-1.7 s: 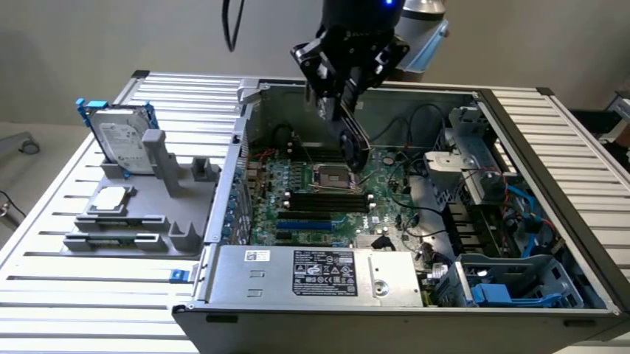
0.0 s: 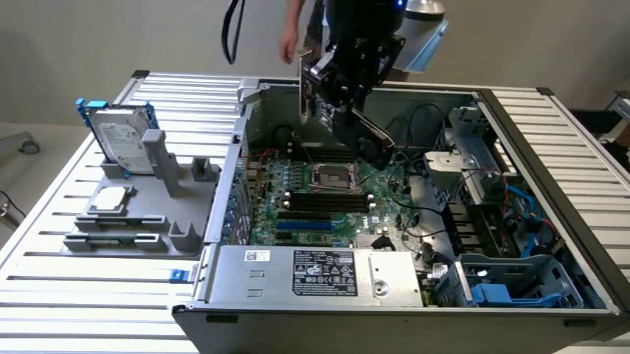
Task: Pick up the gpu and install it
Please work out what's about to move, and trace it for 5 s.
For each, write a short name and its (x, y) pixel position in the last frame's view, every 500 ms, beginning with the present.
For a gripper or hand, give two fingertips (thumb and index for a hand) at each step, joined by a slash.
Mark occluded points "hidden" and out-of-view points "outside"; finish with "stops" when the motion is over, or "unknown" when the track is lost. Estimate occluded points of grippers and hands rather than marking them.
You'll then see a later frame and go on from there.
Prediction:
graphics card with black cooler: (343, 123) (343, 124) (342, 125) (341, 126) (340, 128) (339, 131) (338, 134) (337, 137) (335, 141) (334, 145) (330, 150)
human hand on the left: outside (216, 47)/(224, 62) (155, 39)/(161, 58) (66, 35)/(68, 57) (24, 65)/(29, 80) outside outside outside outside outside outside
human hand on the right: (292, 58)/(288, 64) outside outside (248, 25)/(259, 30) outside outside outside outside outside outside outside
gripper: (351, 115)/(342, 121) (350, 116)/(343, 123) (349, 118)/(342, 125) (348, 119)/(342, 127) (346, 121)/(341, 129) (345, 123)/(341, 131) (343, 125)/(340, 133) (341, 128)/(339, 136) (339, 131)/(338, 140) (337, 135)/(337, 144) (335, 140)/(336, 149)

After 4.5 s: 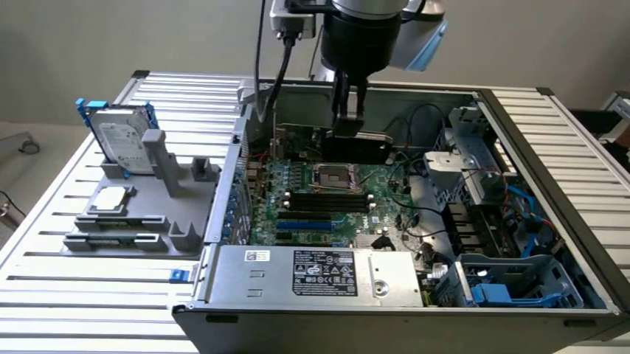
graphics card with black cooler: (334, 145) (330, 150) (327, 155) (323, 161) (320, 166) (317, 172) (315, 177) (312, 182) (310, 188) stops
gripper: (337, 135)/(337, 144) (335, 140)/(336, 149) (333, 145)/(334, 154) (329, 148)/(330, 157) (322, 155)/(323, 164) (320, 164)/(321, 173) (317, 169)/(318, 179) (315, 174)/(316, 183) (314, 178)/(314, 187) stops

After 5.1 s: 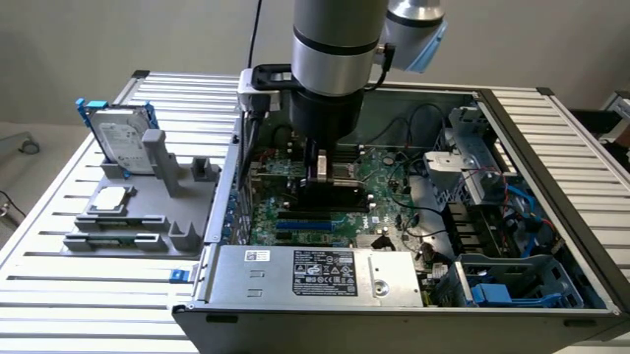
graphics card with black cooler: (308, 192) (306, 193) (305, 195) (303, 197) (302, 198) (301, 201) (301, 203) (301, 205) stops
gripper: (313, 181)/(313, 191) (310, 183)/(311, 192) (309, 185)/(309, 194) (309, 187)/(309, 196) (308, 189)/(309, 198) (308, 192)/(308, 201) (308, 194)/(308, 204) (307, 197)/(307, 207) stops

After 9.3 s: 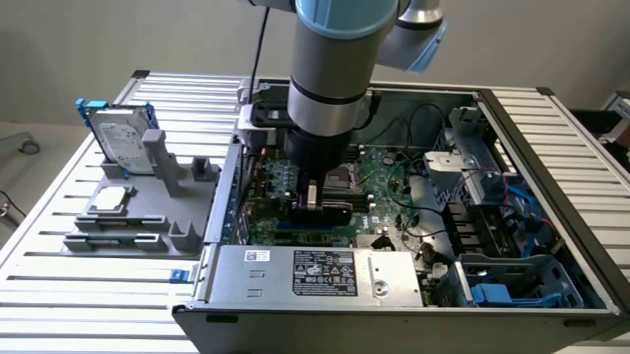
gripper: (304, 204)/(304, 213) (304, 204)/(304, 213) (304, 205)/(304, 214) (304, 206)/(304, 215) (304, 207)/(304, 216) (304, 207)/(304, 216) (304, 205)/(304, 218) (304, 199)/(305, 219) (304, 190)/(305, 210) (305, 189)/(305, 205) (305, 196)/(305, 198)

